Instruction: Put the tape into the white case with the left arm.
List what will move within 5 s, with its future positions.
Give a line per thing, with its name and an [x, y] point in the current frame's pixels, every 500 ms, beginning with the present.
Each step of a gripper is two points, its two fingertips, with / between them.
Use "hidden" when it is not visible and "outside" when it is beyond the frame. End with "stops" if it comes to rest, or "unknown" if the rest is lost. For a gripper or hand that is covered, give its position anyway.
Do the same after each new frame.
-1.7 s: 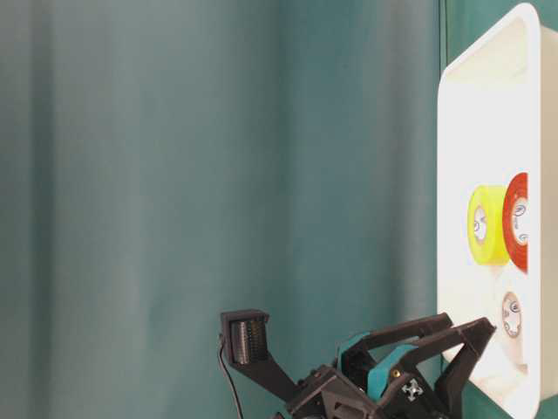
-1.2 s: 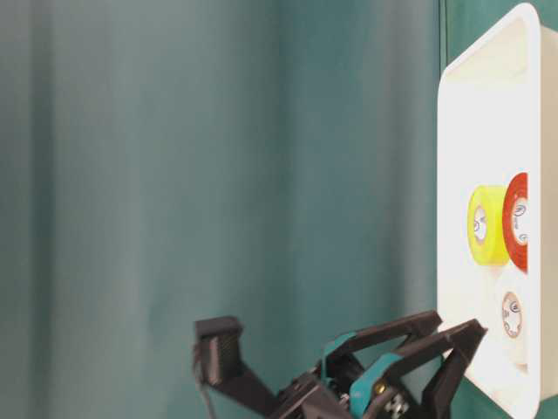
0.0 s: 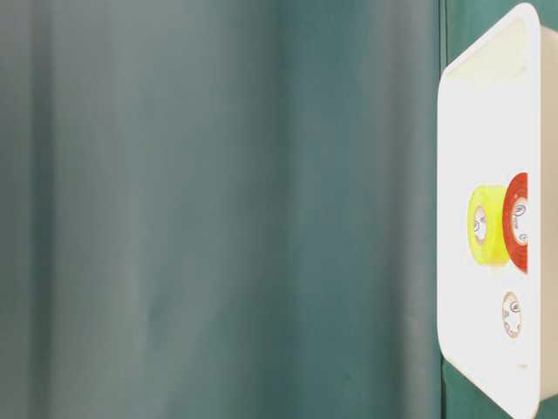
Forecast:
robot's left gripper: outside outside outside [428, 363]/outside [461, 262]/[549, 323] [511, 148]/outside outside outside outside outside outside

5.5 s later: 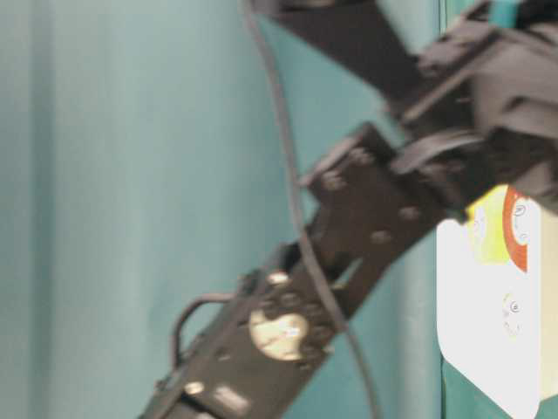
teal tape roll: hidden hidden hidden [530, 91] [508, 101] [493, 108] [478, 116] [500, 117] [527, 116] stops
robot's left gripper: outside outside outside [516, 86]/[536, 85] [485, 101]/[503, 101] [464, 109]/[479, 108] [462, 108]/[479, 107] [450, 110]/[508, 107] [441, 139]/[499, 144] [415, 223]/[478, 250] [403, 306]/[462, 347]

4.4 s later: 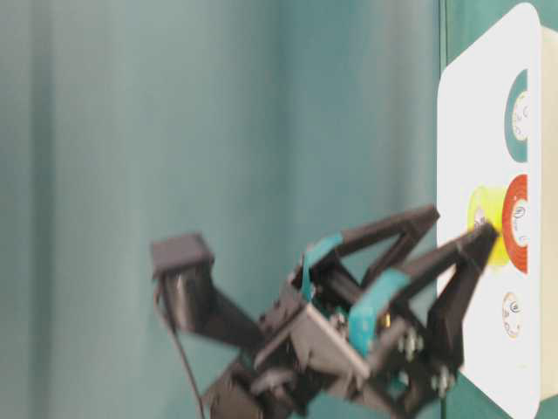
robot's left gripper: [419, 209]/[479, 231] [407, 293]/[468, 334] [383, 353]/[436, 404] [386, 362]/[440, 416] [386, 361]/[441, 417] [449, 287]/[524, 341] [519, 200]/outside outside outside outside outside

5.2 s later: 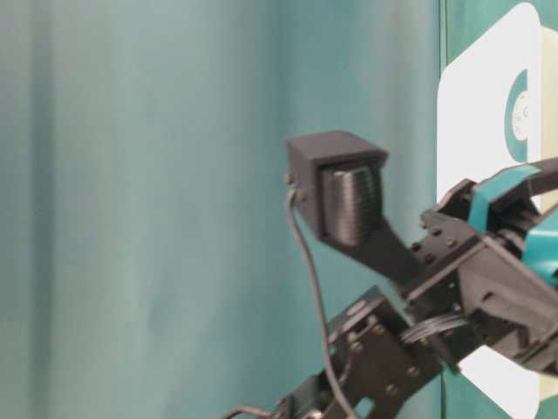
blue tape roll: hidden [556, 144] [501, 138] [454, 129] [447, 145] [494, 146] stops
robot's left gripper: outside outside [485, 133]/[505, 134] [447, 121]/[461, 117] [439, 136]/[452, 131] [434, 142]/[478, 125] [433, 151]/[480, 135] [423, 200]/[477, 205] [424, 292]/[484, 331] [413, 344]/[472, 398] [414, 350]/[477, 412]

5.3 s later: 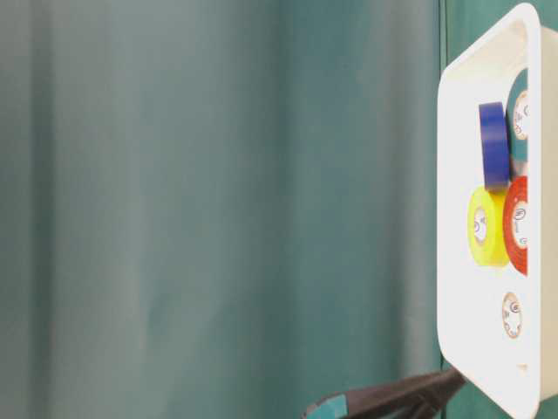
black tape roll: hidden hidden hidden hidden hidden hidden hidden [556, 410] [498, 357] [476, 333] [465, 317]
robot's left gripper: [443, 374]/outside outside outside outside outside outside outside outside [448, 336]/[460, 343] [404, 317]/[413, 318] [418, 305]/[427, 304]

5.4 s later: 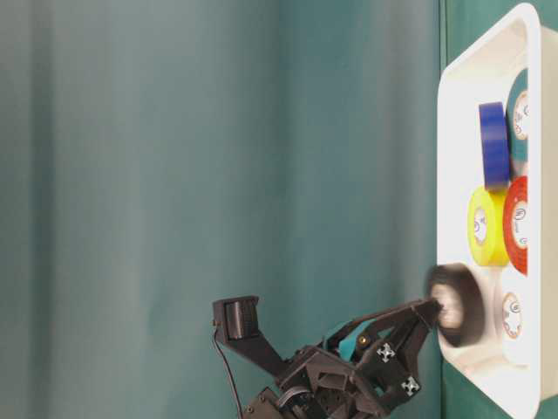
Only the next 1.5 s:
black tape roll: [456, 305] [475, 306] [482, 307] [482, 307]
robot's left gripper: [413, 303]/[430, 301] [401, 313]/[444, 316] [394, 331]/[446, 365] [442, 372]/outside

